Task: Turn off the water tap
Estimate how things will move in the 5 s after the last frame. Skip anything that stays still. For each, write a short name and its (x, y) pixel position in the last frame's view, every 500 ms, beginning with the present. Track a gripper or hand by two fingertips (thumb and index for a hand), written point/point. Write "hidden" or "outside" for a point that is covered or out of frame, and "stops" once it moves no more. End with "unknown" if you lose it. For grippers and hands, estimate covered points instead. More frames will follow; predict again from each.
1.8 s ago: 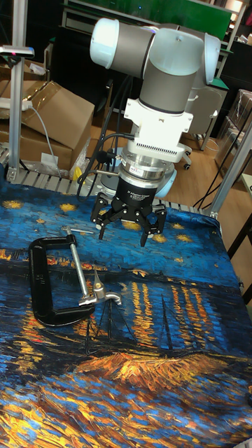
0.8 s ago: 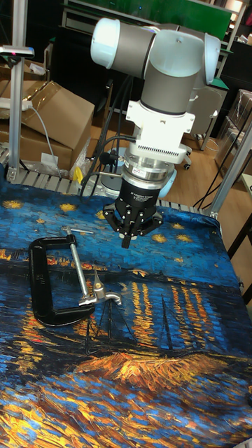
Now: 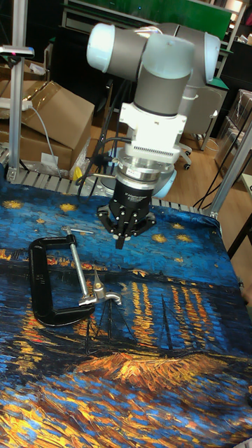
black C-clamp: (58, 280) (58, 280) (59, 280) (62, 279) (68, 276) (69, 271) (68, 268) stops
silver water tap: (100, 294) (100, 294) (100, 295) (99, 297) (96, 301) (82, 298) (71, 294) stops
black two-finger gripper: (117, 248)/(120, 249) (108, 254)/(112, 254) (103, 257)/(107, 257) (101, 255)/(105, 255) (96, 247)/(99, 248) (91, 253)/(94, 254) (86, 267)/(89, 267) (84, 272)/(87, 272) (83, 274)/(86, 275) (83, 277)/(86, 278) (83, 280)/(86, 280)
human hand: outside outside (86, 249)/(72, 240) (86, 252)/(72, 240) (101, 256)/(87, 242) (107, 258)/(99, 245) (109, 259)/(107, 246) (144, 280)/(141, 274) (187, 307)/(183, 309) (212, 323)/(208, 330) (212, 323)/(208, 330)

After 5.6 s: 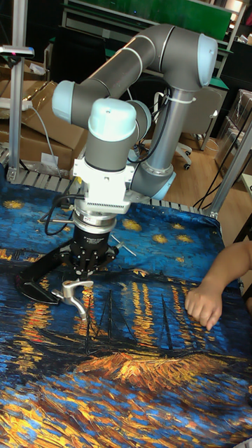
black C-clamp: (68, 269) (67, 270) (66, 272) (66, 272) (66, 273) (65, 273) (65, 274) (63, 276) (64, 274) (66, 272) (67, 270)
silver water tap: (72, 296) (71, 299) (69, 302) (69, 303) (68, 303) (67, 304) (66, 304) (61, 307) (65, 305) (69, 302) (72, 300)
black two-finger gripper: (81, 283)/(85, 284) (83, 285)/(86, 286) (84, 288)/(87, 289) (84, 290)/(87, 291) (83, 292)/(86, 292) (81, 294)/(84, 294) (79, 296)/(82, 296) (74, 298)/(78, 300) (76, 276)/(79, 277) (77, 254)/(80, 255) (77, 237)/(80, 238)
human hand: (212, 323)/(208, 330) (179, 298)/(171, 298) (138, 267)/(123, 259) (138, 267)/(123, 259) (138, 267)/(123, 259) (138, 268)/(123, 260) (138, 268)/(123, 260) (138, 270)/(123, 263) (136, 266)/(123, 260) (135, 261)/(123, 258) (129, 261)/(120, 259)

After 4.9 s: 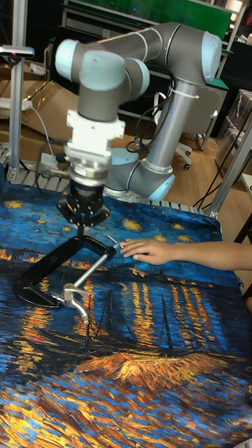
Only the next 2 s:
black two-finger gripper: (78, 236)/(81, 237) (71, 241)/(74, 242) (63, 246)/(67, 246) (79, 237)/(83, 238) (99, 226)/(103, 227)
human hand: (133, 257)/(124, 256) (109, 275)/(103, 271) (84, 292)/(83, 286) (83, 293)/(84, 287) (80, 294)/(85, 287)

